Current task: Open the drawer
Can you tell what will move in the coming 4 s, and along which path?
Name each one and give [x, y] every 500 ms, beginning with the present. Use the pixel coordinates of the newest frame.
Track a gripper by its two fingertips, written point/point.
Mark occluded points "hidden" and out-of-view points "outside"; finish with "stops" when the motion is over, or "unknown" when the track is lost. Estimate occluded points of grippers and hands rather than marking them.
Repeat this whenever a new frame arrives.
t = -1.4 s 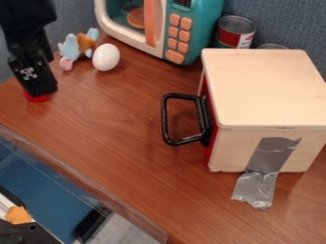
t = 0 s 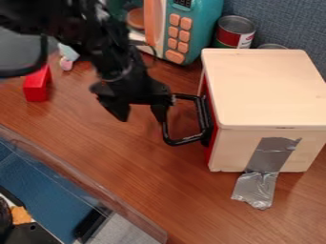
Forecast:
wooden drawer with red front: [250, 116] [250, 116] [250, 116] [237, 115] [224, 114] [202, 113] [187, 115] [184, 116] [181, 117]
black robot gripper: [124, 121]/[162, 122] [137, 123]/[175, 124] [151, 126]/[188, 126] [142, 125]/[166, 125] [132, 125]/[144, 124] [107, 124]/[119, 124] [92, 127]/[104, 127] [88, 128]/[101, 128] [85, 128]/[97, 127]

